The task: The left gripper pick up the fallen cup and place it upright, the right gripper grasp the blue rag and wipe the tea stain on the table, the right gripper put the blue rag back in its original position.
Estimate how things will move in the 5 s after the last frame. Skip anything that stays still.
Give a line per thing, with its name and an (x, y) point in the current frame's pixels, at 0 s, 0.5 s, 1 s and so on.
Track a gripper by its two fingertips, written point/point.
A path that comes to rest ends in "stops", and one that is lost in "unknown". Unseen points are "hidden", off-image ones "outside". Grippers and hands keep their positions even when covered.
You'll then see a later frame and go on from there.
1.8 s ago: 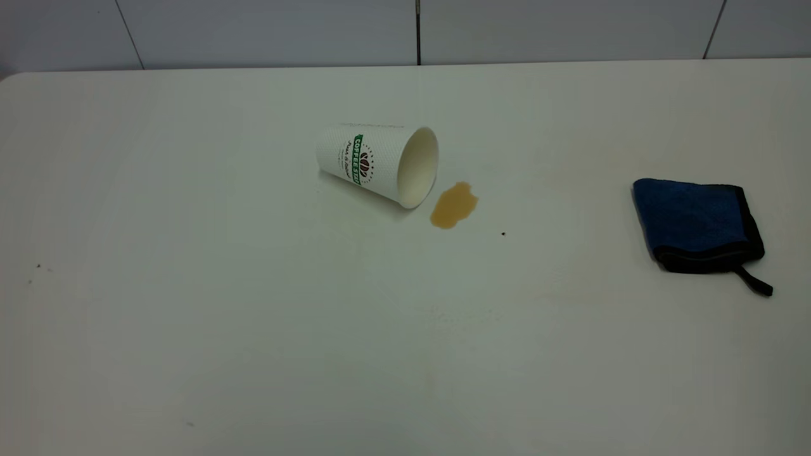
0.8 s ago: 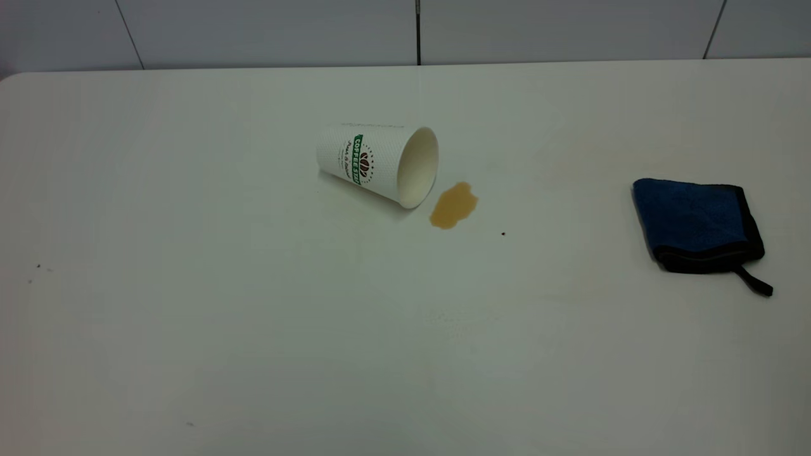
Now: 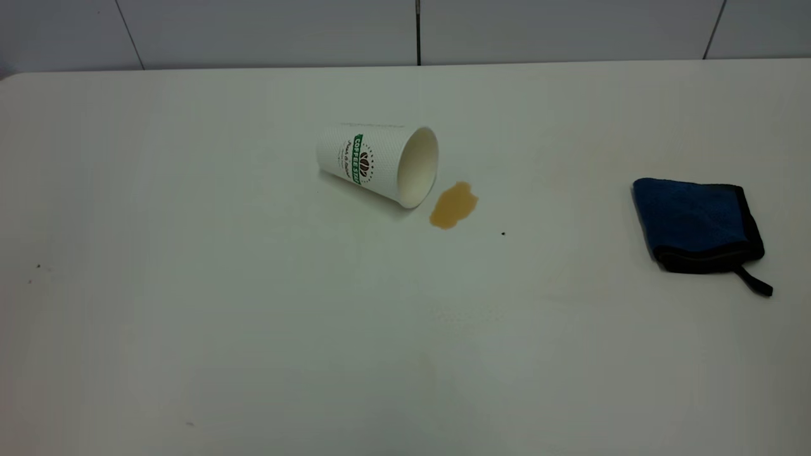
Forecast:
white paper cup: (379, 163) (379, 163) (379, 163) (379, 163) (379, 163) (379, 163) (379, 163) (371, 160) (344, 149) (317, 138) (302, 135)
robot's left gripper: outside outside/(130, 6) (324, 83)/(366, 113) (418, 97)/(457, 135) (432, 101)/(463, 135) (382, 85)/(414, 116) (395, 108)/(424, 140) (382, 127)/(408, 157) (368, 79)/(368, 79) (265, 63)/(266, 63) (268, 125)/(268, 125)

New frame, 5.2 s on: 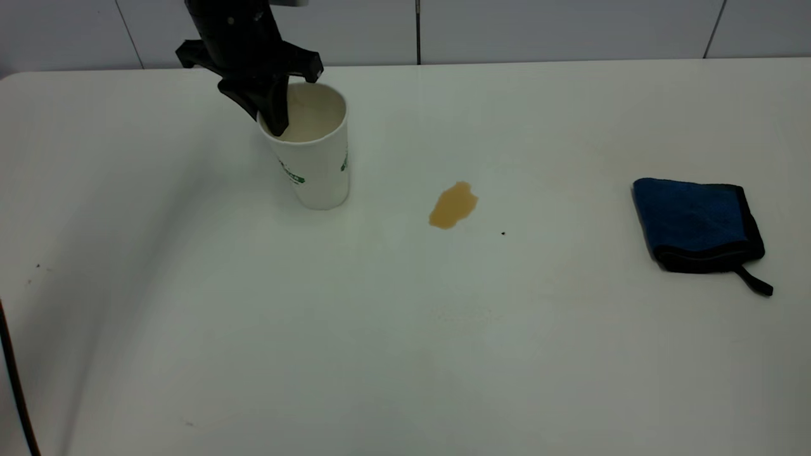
white paper cup: (310, 143) (337, 143) stops
robot's left gripper: (278, 125)/(278, 125) (308, 129)/(310, 129) (298, 126)/(323, 128) (294, 43)/(321, 45) outside outside outside outside outside outside outside

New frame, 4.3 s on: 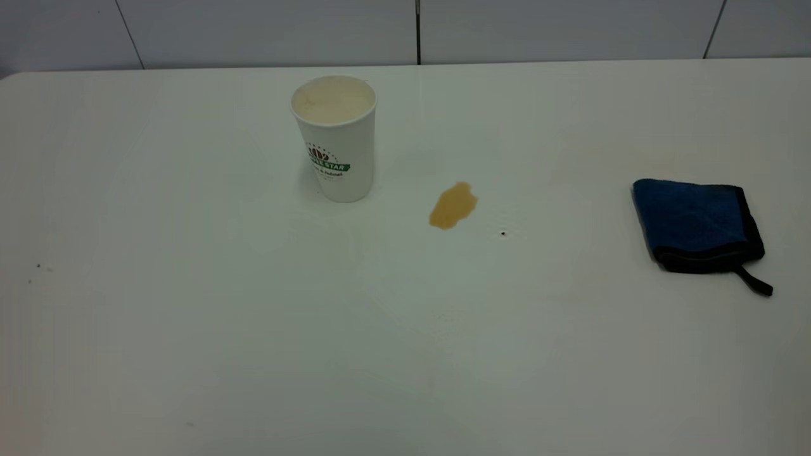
blue rag with black trim: (698, 225) (698, 225) (698, 225) (698, 225) (698, 225) (698, 225) (696, 225) (654, 214) (536, 183) (469, 204) (473, 245)
robot's right gripper: outside outside outside outside (729, 131)/(790, 120) (688, 200)/(737, 194) (692, 212)/(737, 204) (691, 214)/(697, 213) (531, 139)/(536, 137) (463, 180)/(468, 179) (456, 243)/(460, 241)

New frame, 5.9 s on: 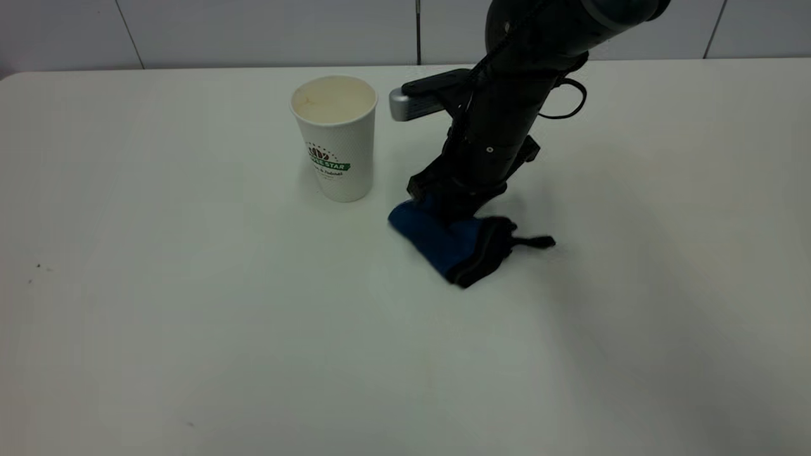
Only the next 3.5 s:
blue rag with black trim: (452, 241) (602, 230) (654, 188) (661, 193) stops
robot's right gripper: (455, 225)/(459, 223) (603, 218)/(608, 217) (657, 142)/(679, 141) outside outside outside outside outside

